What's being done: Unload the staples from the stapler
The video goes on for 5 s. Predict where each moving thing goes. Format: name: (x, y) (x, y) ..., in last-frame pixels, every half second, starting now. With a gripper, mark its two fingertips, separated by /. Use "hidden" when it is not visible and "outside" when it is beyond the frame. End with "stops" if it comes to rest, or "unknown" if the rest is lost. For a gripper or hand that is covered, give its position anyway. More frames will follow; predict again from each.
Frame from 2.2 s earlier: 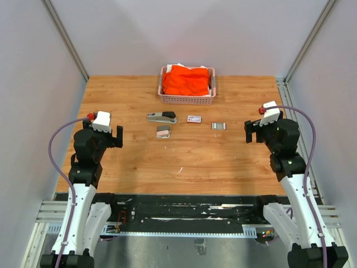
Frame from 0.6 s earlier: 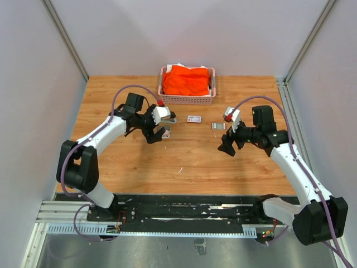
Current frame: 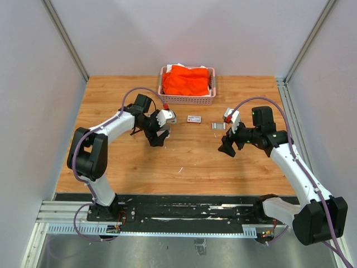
small pink and white stapler: (163, 134) (163, 134) (163, 134) hidden hidden hidden (169, 140) (174, 141) (179, 144) (183, 146) (186, 147)
robot's left gripper: (158, 131)/(163, 145) (155, 130)/(162, 143) (156, 130)/(163, 143) (162, 134)/(166, 145) (160, 136)/(164, 144) (162, 138)/(164, 142) (164, 141)/(165, 145) (170, 136)/(171, 142) (177, 144)/(177, 150) (180, 146)/(180, 152) (181, 146)/(181, 152)
robot's right gripper: (218, 149)/(226, 134) (218, 149)/(226, 134) (218, 149)/(226, 134) (218, 149)/(226, 134) (218, 149)/(226, 134) (218, 149)/(226, 134) (215, 152)/(220, 137) (201, 148)/(204, 139) (192, 143)/(194, 142) (189, 145)/(191, 144) (189, 147)/(190, 146)

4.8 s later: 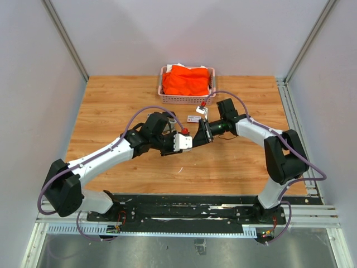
robot's left gripper: (180, 146)/(180, 152) (181, 146)/(181, 152) (180, 145)/(181, 151) (180, 144)/(181, 152) (184, 141)/(185, 156) (188, 145)/(189, 150) (189, 144)/(190, 149) (190, 143)/(191, 147) (190, 143)/(191, 148) (193, 145)/(194, 149) (190, 143)/(190, 148)
robot's right gripper: (189, 146)/(190, 146) (189, 147)/(190, 147) (189, 147)/(189, 147) (189, 147)/(189, 147) (189, 147)/(190, 147) (190, 147)/(191, 147) (191, 146)/(192, 146) (195, 145)/(195, 145) (195, 145)/(195, 145) (196, 145)/(197, 145) (204, 142)/(206, 137)

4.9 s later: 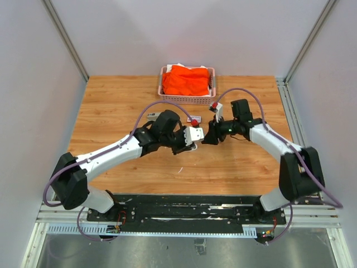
robot's left gripper: (191, 144)/(192, 148) (189, 143)/(190, 147) (191, 147)/(192, 151) (192, 145)/(193, 149) (190, 144)/(192, 147) (188, 136)/(189, 139) (188, 140)/(189, 143) (190, 148)/(191, 151) (190, 149)/(190, 152) (191, 144)/(193, 146) (187, 136)/(189, 138)
robot's right gripper: (202, 142)/(205, 138) (206, 157)/(204, 142) (197, 155)/(195, 145) (196, 151)/(195, 144) (195, 151)/(194, 147) (192, 157)/(191, 152) (194, 153)/(192, 144) (195, 157)/(192, 148) (195, 160)/(191, 151) (192, 157)/(190, 148) (186, 153)/(185, 144)

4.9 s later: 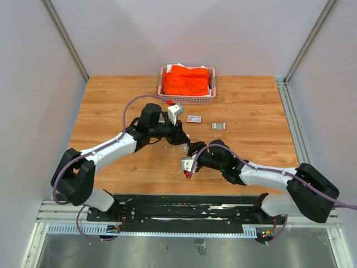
small pink and white stapler: (187, 143) (183, 135) (182, 141) (182, 146) (183, 143) (182, 145) (183, 146) hidden hidden hidden hidden
robot's left gripper: (188, 137)/(190, 140) (185, 130)/(187, 132) (185, 133)/(187, 135) (184, 137)/(186, 139) (188, 135)/(190, 137) (187, 140)/(189, 144) (189, 142)/(191, 146) (187, 141)/(188, 145) (186, 141)/(186, 145) (185, 149)/(185, 153) (185, 138)/(185, 142)
robot's right gripper: (186, 154)/(186, 145) (182, 147)/(184, 137) (184, 149)/(186, 138) (196, 145)/(199, 132) (214, 153)/(217, 140) (223, 152)/(228, 139) (231, 160)/(235, 147) (238, 158)/(243, 145) (243, 156)/(247, 142) (247, 149)/(253, 135) (245, 147)/(252, 132)

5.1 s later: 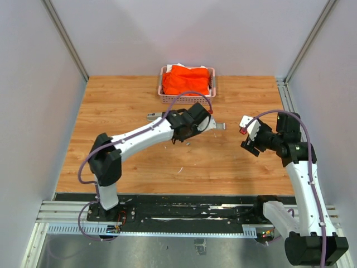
small pink and white stapler: hidden hidden (131, 115) (134, 114) (148, 128) (159, 139) (161, 141) (161, 142) (161, 142) (164, 143) (165, 142)
robot's left gripper: (181, 130)/(183, 134) (160, 118)/(163, 121) (130, 106)/(134, 107) (131, 107)/(134, 109) (148, 121)/(149, 125) (157, 133)/(158, 137) (159, 135)/(160, 139) (159, 135)/(160, 139) (159, 135)/(159, 139) (157, 130)/(159, 144) (157, 126)/(157, 146)
robot's right gripper: (243, 145)/(250, 130) (235, 139)/(242, 125) (230, 136)/(237, 122) (217, 141)/(220, 127) (188, 146)/(186, 133) (172, 144)/(171, 131) (166, 149)/(164, 137) (167, 151)/(166, 143) (166, 149)/(166, 144) (169, 150)/(168, 145) (173, 149)/(173, 143)

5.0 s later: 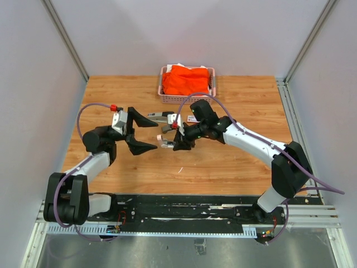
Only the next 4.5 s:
small pink and white stapler: (165, 142) (167, 139) (168, 138) (169, 140) (169, 141) (170, 141) (171, 141) (171, 141) (163, 132) (140, 118)
robot's left gripper: (158, 126)/(157, 146) (140, 97)/(151, 113) (152, 117)/(154, 140) (164, 138)/(161, 159) (167, 133)/(167, 153) (169, 133)/(170, 149) (169, 136)/(170, 146) (170, 139)/(170, 145) (161, 131)/(163, 136) (135, 116)/(139, 119)
robot's right gripper: (173, 149)/(173, 144) (177, 146)/(177, 141) (177, 145)/(178, 140) (178, 146)/(178, 140) (178, 147)/(178, 142) (178, 147)/(178, 142) (178, 147)/(178, 142) (178, 147)/(179, 141) (182, 143)/(183, 132) (189, 135)/(192, 123)

